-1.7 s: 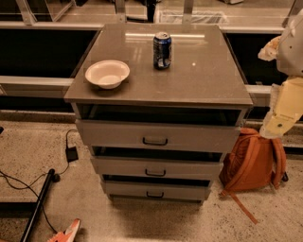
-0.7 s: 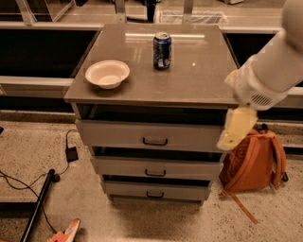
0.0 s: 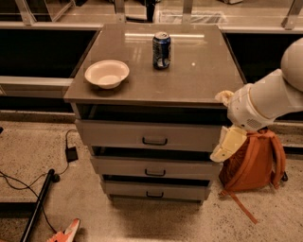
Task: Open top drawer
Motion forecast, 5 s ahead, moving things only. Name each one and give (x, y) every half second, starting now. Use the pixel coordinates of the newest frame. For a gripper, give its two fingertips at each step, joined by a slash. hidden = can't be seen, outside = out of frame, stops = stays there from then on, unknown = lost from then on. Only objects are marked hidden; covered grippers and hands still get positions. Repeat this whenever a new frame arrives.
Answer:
gray drawer with black handle: (157, 129) (157, 129) (157, 129) (157, 129) (157, 129) (157, 129) (157, 129) (157, 129) (157, 131) (157, 135) (157, 139)
white gripper with yellow fingers: (216, 98)/(214, 159) (212, 104)/(211, 165) (210, 112)/(209, 170) (210, 118)/(209, 172) (212, 119)/(210, 167) (210, 118)/(208, 160) (207, 121)/(206, 156) (207, 124)/(205, 153) (206, 127)/(205, 152) (206, 135)/(206, 160) (205, 143)/(206, 169)

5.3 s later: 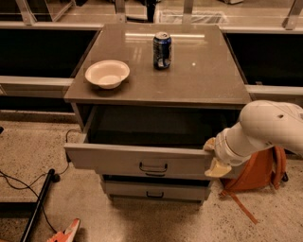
gray drawer with black handle: (157, 142) (156, 147) (156, 148) (156, 149) (156, 149) (156, 149) (156, 149) (156, 151) (156, 154) (156, 157) (155, 161)
white gripper with yellow fingers: (204, 148)/(206, 174) (206, 159)/(209, 183) (207, 158)/(210, 182) (207, 150)/(208, 169) (204, 141)/(205, 146) (198, 150)/(201, 154) (192, 158)/(196, 162) (192, 165)/(197, 169) (193, 170)/(197, 174) (193, 176)/(197, 179) (194, 182)/(197, 185)

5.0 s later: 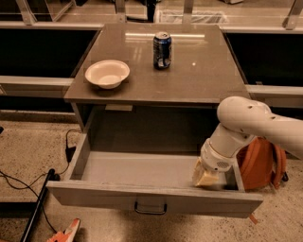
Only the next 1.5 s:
white gripper with yellow fingers: (194, 182)/(197, 185) (195, 184)/(199, 188) (199, 167)/(202, 171) (203, 154)/(205, 158)

